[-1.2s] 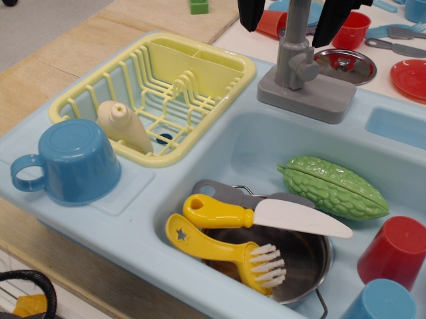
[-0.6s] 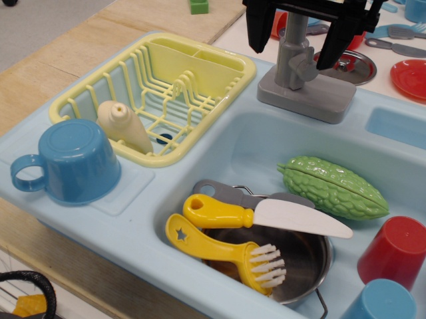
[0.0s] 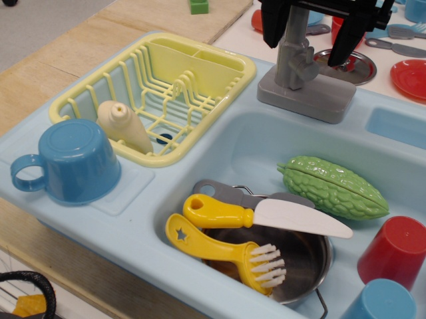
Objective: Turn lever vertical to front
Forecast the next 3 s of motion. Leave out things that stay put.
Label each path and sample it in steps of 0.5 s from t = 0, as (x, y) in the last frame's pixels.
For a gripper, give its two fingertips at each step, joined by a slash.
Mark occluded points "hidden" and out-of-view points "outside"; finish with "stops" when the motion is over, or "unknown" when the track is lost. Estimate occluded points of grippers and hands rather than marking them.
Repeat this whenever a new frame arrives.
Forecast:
black robot gripper: (272, 47)/(332, 66) (290, 57)/(321, 66) (296, 60)/(313, 65) (275, 79)/(285, 81) (252, 98)/(262, 100) (247, 99)/(257, 100) (267, 57)/(278, 59)

